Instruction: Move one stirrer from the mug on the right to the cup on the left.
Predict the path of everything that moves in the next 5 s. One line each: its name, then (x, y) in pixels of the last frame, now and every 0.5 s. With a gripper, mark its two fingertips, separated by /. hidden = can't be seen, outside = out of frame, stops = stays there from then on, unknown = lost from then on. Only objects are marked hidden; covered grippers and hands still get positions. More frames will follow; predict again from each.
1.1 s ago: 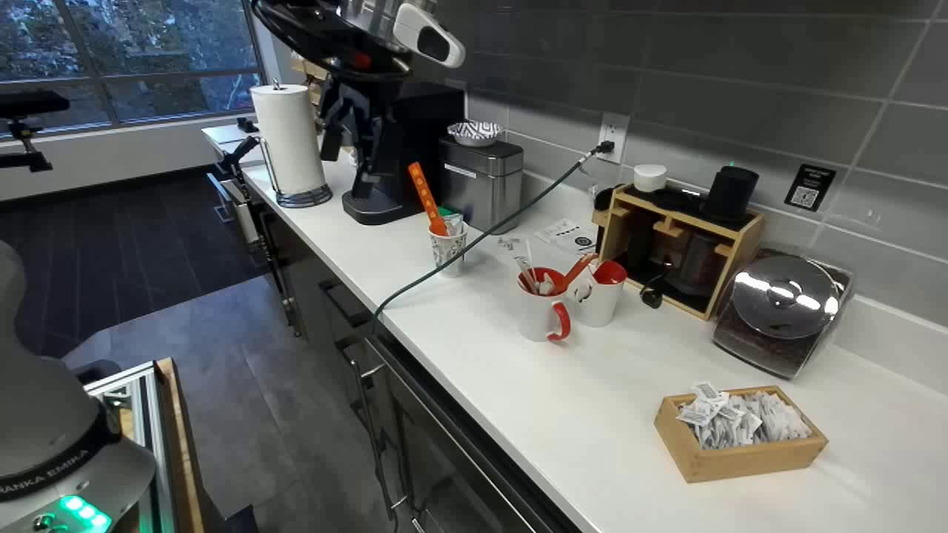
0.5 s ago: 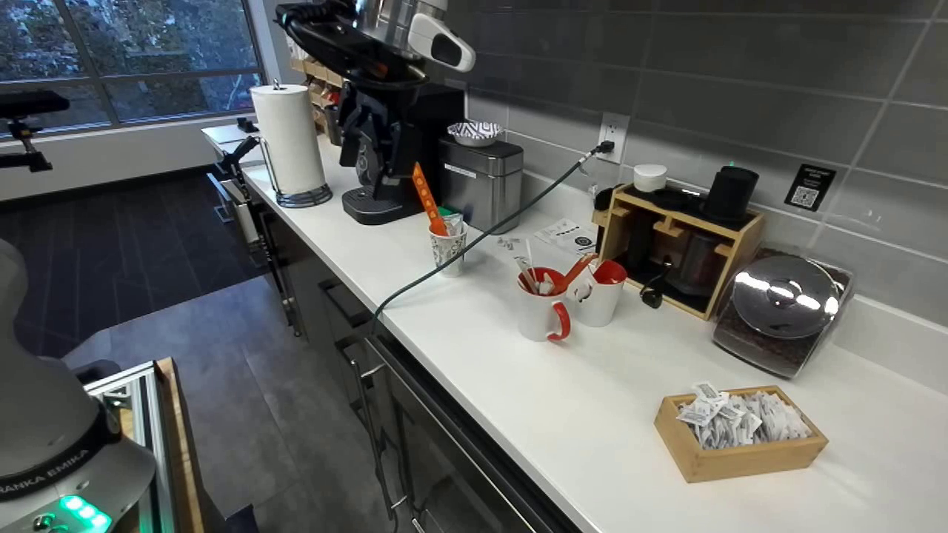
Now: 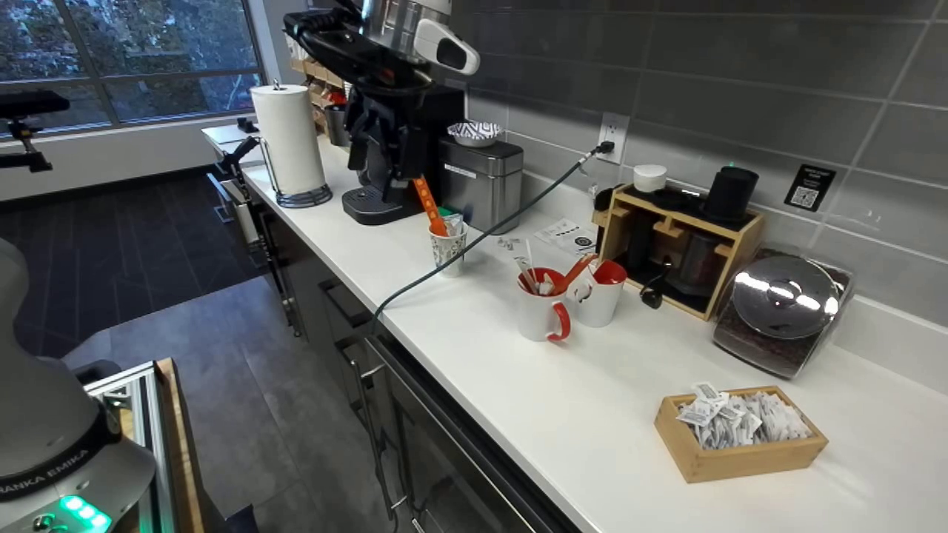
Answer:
white wrapped stirrer: (532, 283) (532, 283) (532, 283) (532, 283) (532, 283) (533, 285) (533, 287) (540, 287) (546, 267) (522, 243) (484, 202)
gripper: (392, 203)/(359, 173) (480, 227)/(451, 202) (488, 265)/(469, 240) (500, 262)/(482, 237) (515, 283)/(498, 259) (525, 286)/(513, 267) (525, 297)/(520, 287) (529, 276)/(528, 275) (529, 246)/(528, 245) (503, 216)/(502, 215) (474, 179)/(472, 179)

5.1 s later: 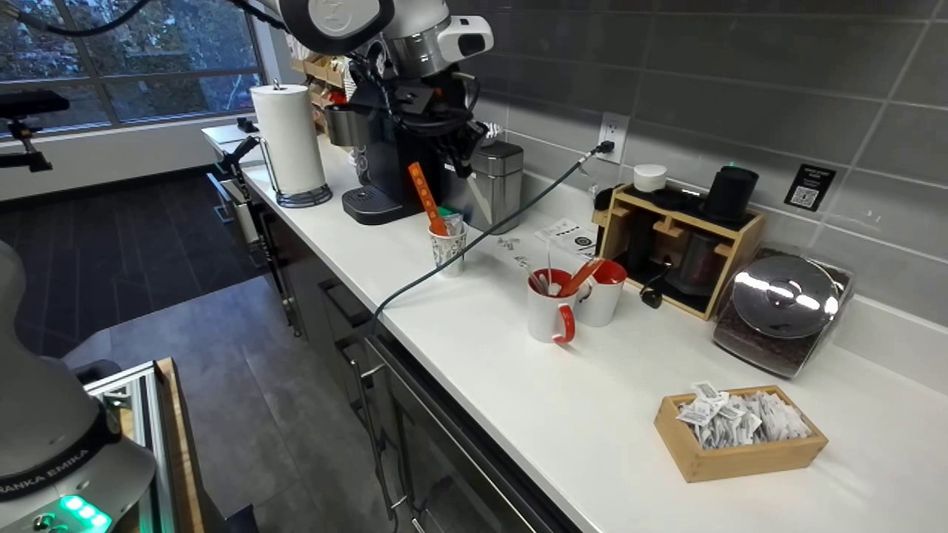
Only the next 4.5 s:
white wrapped stirrer: (478, 197) (467, 207) (455, 218) (450, 226) (450, 230) (447, 229) stops
long orange packet: (430, 207) (431, 209) (432, 211) (451, 210) (463, 211) (459, 212) (449, 208) stops
gripper: (468, 177)/(466, 176) (438, 184)/(437, 184) (446, 198)/(445, 198) (439, 210)/(437, 210) (443, 211)/(442, 211) (433, 213)/(432, 213) (437, 208)/(436, 208) (432, 208)/(430, 208) (445, 211)/(423, 209) (462, 197)/(422, 189)

